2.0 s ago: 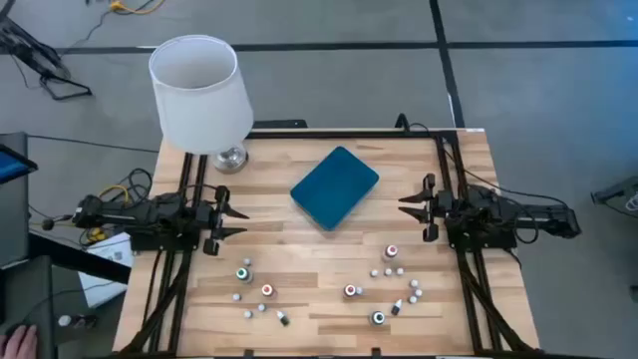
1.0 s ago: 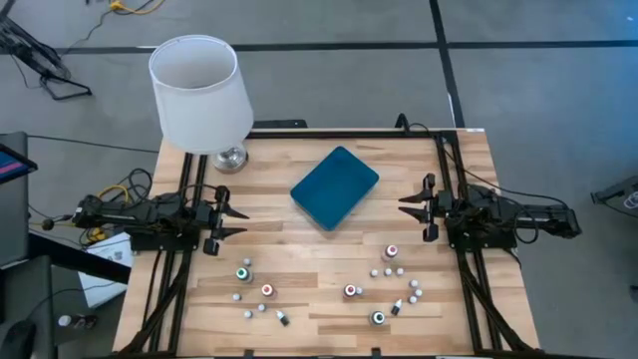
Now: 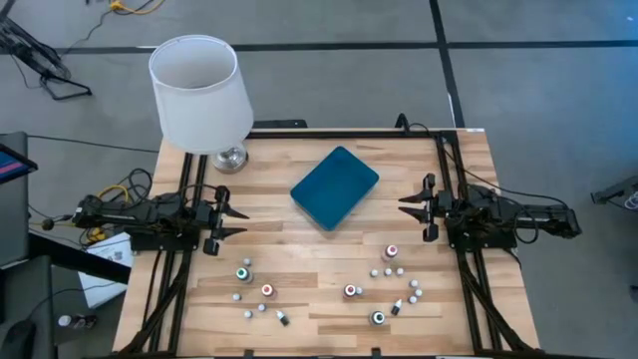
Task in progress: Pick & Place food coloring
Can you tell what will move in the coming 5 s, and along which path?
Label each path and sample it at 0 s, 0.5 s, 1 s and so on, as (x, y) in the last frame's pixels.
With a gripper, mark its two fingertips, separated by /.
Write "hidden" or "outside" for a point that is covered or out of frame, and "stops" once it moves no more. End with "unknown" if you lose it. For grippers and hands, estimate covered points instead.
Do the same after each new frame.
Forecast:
robot's left gripper: (249, 220)/(247, 230) (247, 219)/(244, 229) (247, 207)/(246, 217) stops
robot's right gripper: (398, 208)/(398, 201) (398, 207)/(398, 201) (411, 194)/(410, 188) (394, 204)/(393, 198) (398, 223)/(397, 215) (401, 242)/(402, 229) (397, 249)/(398, 237) (393, 253)/(395, 241) (392, 254)/(393, 244) stops

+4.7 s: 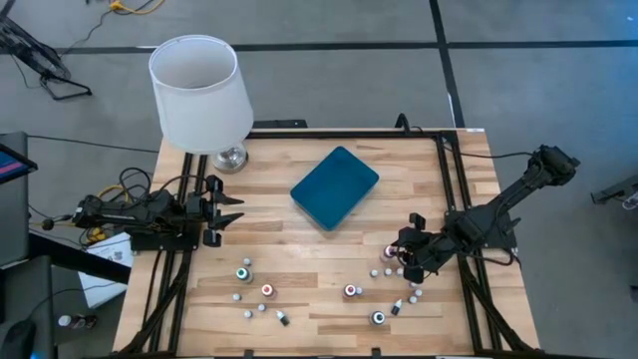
magenta food coloring bottle: (388, 253) (387, 252) (387, 251) (379, 229) (370, 202) (361, 175) (351, 161) (344, 157) stops
robot's right gripper: (391, 253)/(391, 246) (391, 250)/(391, 247) (390, 247)/(390, 245) (385, 243)/(386, 241) (374, 215)/(375, 213) (367, 171)/(368, 169) (355, 156)/(356, 154) (345, 152)/(346, 150) stops

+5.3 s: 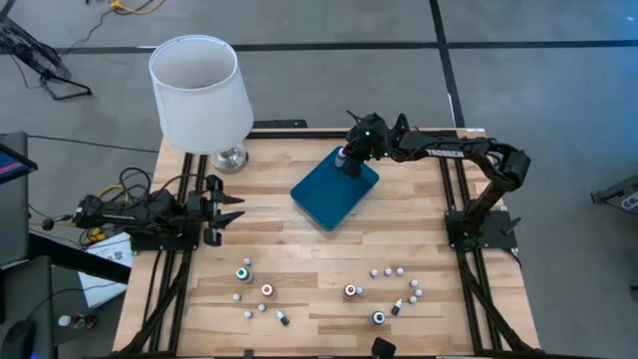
robot's left gripper: (245, 202)/(245, 212) (246, 203)/(246, 213) (245, 207)/(244, 218) (261, 240)/(258, 250) (249, 261)/(247, 271) (247, 264)/(246, 275) (266, 279)/(264, 290) (268, 283)/(266, 294) stops
robot's right gripper: (343, 152)/(345, 150) (343, 155)/(347, 149) (355, 158)/(358, 149) (366, 201)/(365, 192) (364, 227)/(362, 217) (362, 240)/(359, 230) (363, 247)/(360, 238) stops

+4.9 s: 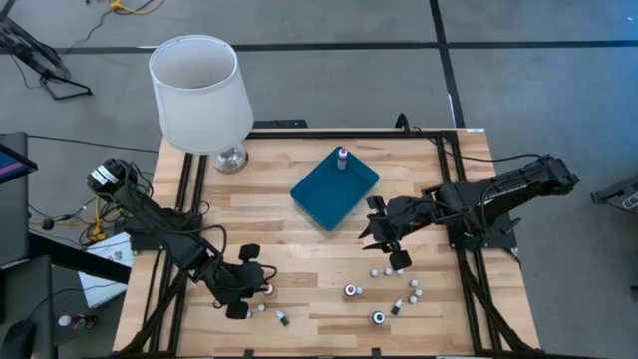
red food coloring bottle: (269, 290) (269, 289) (278, 280) (296, 251) (312, 208) (319, 191) (325, 180) (330, 170) (330, 168) stops
robot's left gripper: (268, 286)/(267, 290) (269, 285)/(268, 288) (277, 276)/(277, 279) (295, 249)/(295, 251) (310, 200)/(310, 203) (323, 172)/(323, 174) (328, 163)/(329, 165) (329, 160)/(329, 162) stops

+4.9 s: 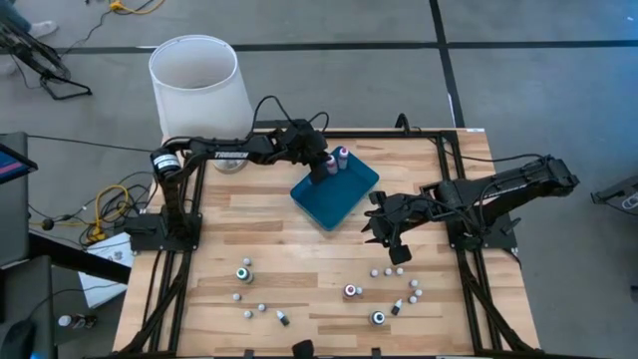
robot's left gripper: (329, 157)/(330, 159) (328, 155)/(330, 159) (326, 158)/(328, 164) (309, 177)/(309, 185) (285, 209)/(285, 219) (278, 224)/(278, 234) stops
robot's right gripper: (366, 242)/(363, 233) (366, 242)/(362, 233) (367, 239)/(364, 231) (367, 240)/(365, 231) (364, 264)/(360, 256) (357, 290)/(353, 282) (355, 294)/(350, 286) (352, 294)/(348, 286) (351, 295)/(347, 287) (351, 292)/(348, 286) (350, 290)/(348, 288)

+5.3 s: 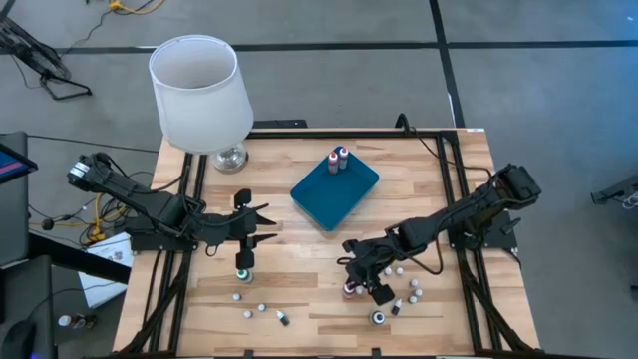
dark red food coloring bottle: (349, 289) (348, 262) (348, 214) (350, 177) (352, 168) stops
robot's right gripper: (349, 287)/(348, 284) (350, 261)/(348, 258) (351, 205)/(351, 202) (353, 172)/(353, 169) (352, 163)/(353, 161) (350, 160)/(351, 158) (351, 159)/(352, 156) (351, 158)/(352, 151) (349, 153)/(352, 144) (358, 150)/(360, 138) (376, 194)/(375, 183)

